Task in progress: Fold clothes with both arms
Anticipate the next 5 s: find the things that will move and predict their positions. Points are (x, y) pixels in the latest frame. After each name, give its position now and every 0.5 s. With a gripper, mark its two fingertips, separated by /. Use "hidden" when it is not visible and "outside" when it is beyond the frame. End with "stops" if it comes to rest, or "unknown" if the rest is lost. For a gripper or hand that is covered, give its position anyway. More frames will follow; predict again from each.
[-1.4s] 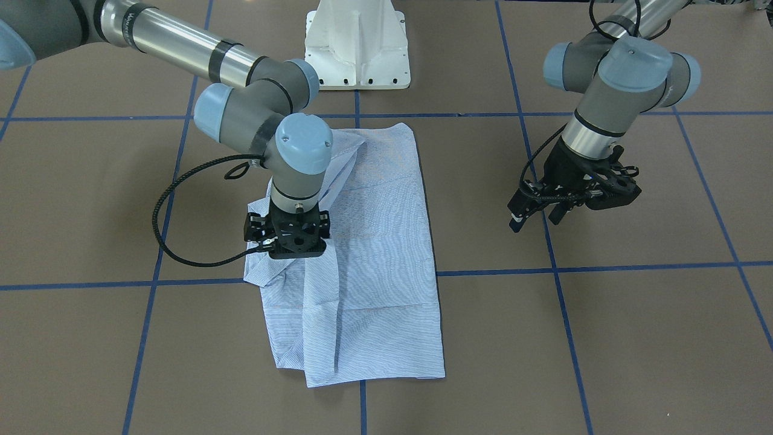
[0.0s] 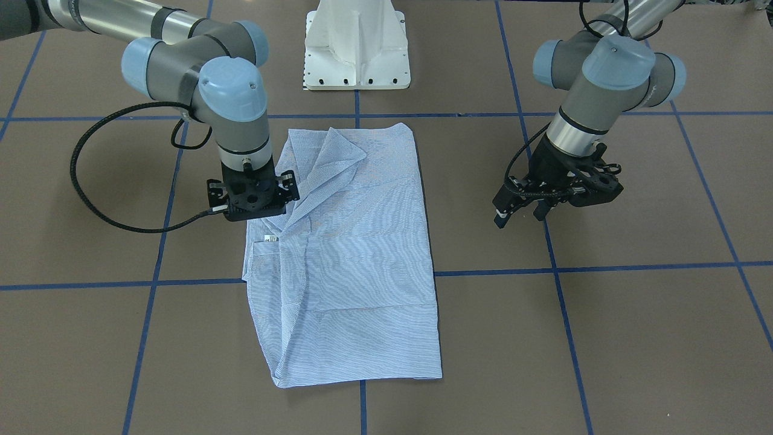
robot's right gripper: (282, 212)/(235, 218) (332, 180)/(290, 180) (355, 189)/(315, 181) (350, 183)/(311, 175) (342, 183)/(303, 173) (317, 176)/(278, 165) (279, 168)/(240, 156) (272, 155)/(231, 146) (293, 172)/(250, 172) (294, 188)/(253, 190) (279, 204)/(237, 204)

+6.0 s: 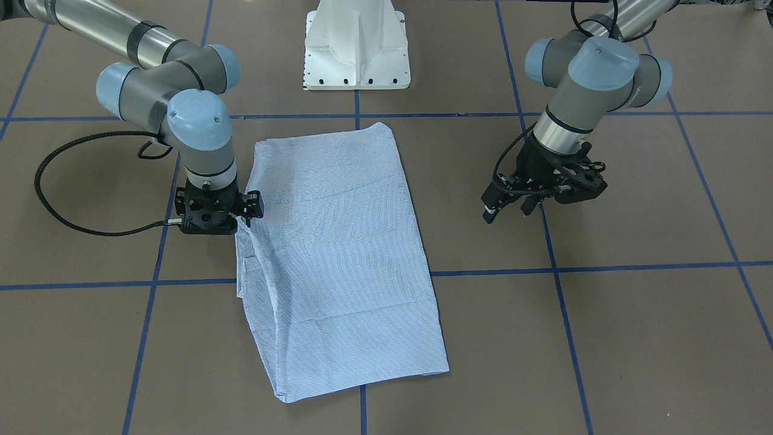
robot's left gripper: (522, 214)/(487, 221) (519, 212)/(484, 219) (493, 195)/(458, 200) (436, 146)/(405, 152) (406, 121)/(377, 128) (396, 125)/(369, 135) (394, 132)/(370, 142) (388, 136)/(373, 142) (380, 130)/(380, 130) (387, 134)/(386, 134) (389, 137)/(389, 137)
robot's right gripper: (247, 224)/(202, 223) (242, 242)/(194, 245) (266, 225)/(219, 232) (271, 188)/(225, 196) (269, 175)/(223, 184) (269, 173)/(223, 182) (268, 173)/(222, 182) (268, 173)/(222, 182) (268, 173)/(223, 180) (295, 160)/(252, 159) (313, 151)/(275, 142)

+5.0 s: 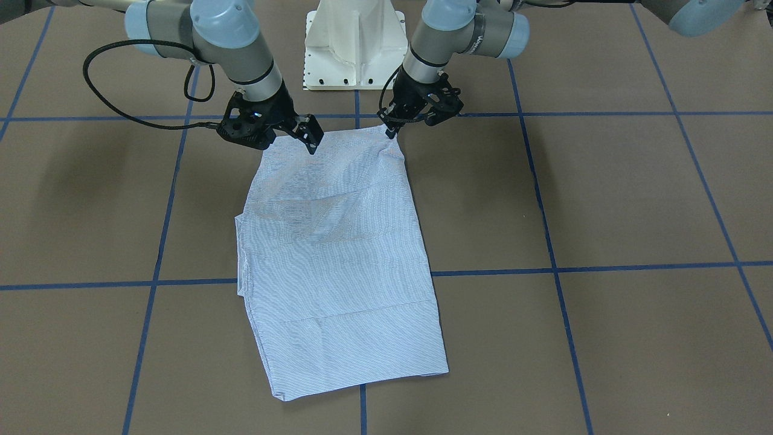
light blue striped shirt: (339, 263) (339, 263) (339, 263) (339, 262) (340, 260) (340, 257) (341, 254) (340, 252) (339, 249) (338, 246) (337, 242)
robot's left gripper: (389, 137)/(389, 137) (388, 136)/(388, 136) (387, 133)/(387, 133) (385, 127)/(385, 127) (386, 123)/(386, 124) (385, 117)/(385, 117) stops
robot's right gripper: (313, 151)/(275, 141) (309, 146)/(272, 133) (300, 145)/(264, 133) (290, 148)/(255, 135) (290, 147)/(255, 134) (290, 145)/(256, 132) (291, 144)/(258, 132) (291, 143)/(260, 132) (286, 143)/(268, 136) (279, 141)/(276, 140) (279, 138)/(277, 138)

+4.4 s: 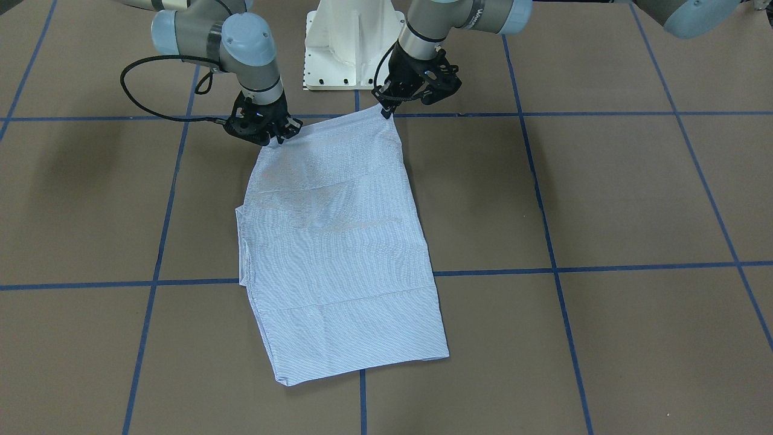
light blue striped shirt: (338, 248) (338, 243) (337, 237) (333, 209) (330, 181) (331, 156) (340, 135) (346, 133) (348, 153) (350, 172) (350, 181)
robot's left gripper: (385, 117)/(385, 117) (385, 117)/(384, 117) (386, 107)/(386, 107) (387, 82)/(387, 82) (385, 49)/(385, 49) (390, 41)/(390, 41) (395, 14)/(395, 15) (400, 24)/(399, 24) (419, 81)/(418, 81) (422, 125)/(421, 125) (421, 170)/(420, 170)
robot's right gripper: (282, 141)/(275, 139) (278, 141)/(276, 140) (281, 121)/(279, 120) (282, 81)/(280, 80) (280, 52)/(278, 52) (268, 52)/(266, 51) (282, 27)/(280, 27) (292, 40)/(290, 39) (293, 97)/(291, 97) (297, 138)/(295, 137) (305, 169)/(303, 168)

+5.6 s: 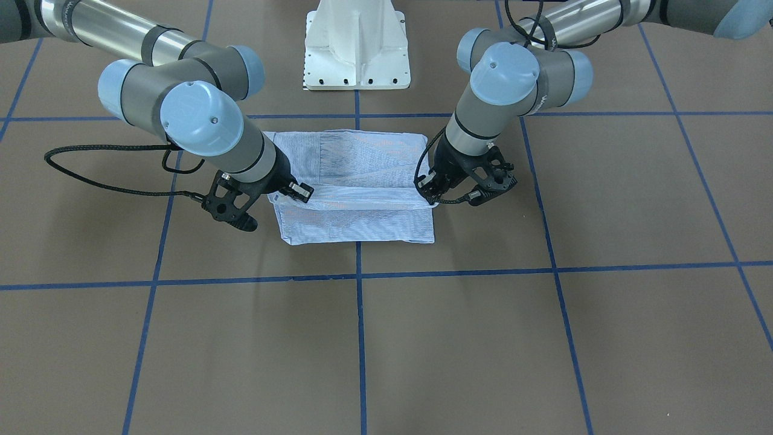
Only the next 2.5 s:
robot's left gripper: (430, 201)/(429, 201) (430, 206)/(429, 207) (466, 207)/(440, 219) (526, 180)/(487, 193) (627, 174)/(579, 178) outside/(734, 198)
robot's right gripper: (298, 194)/(296, 193) (308, 197)/(304, 195) (305, 215)/(281, 205) (316, 217)/(273, 206) (226, 248)/(174, 245) (67, 250)/(3, 258)

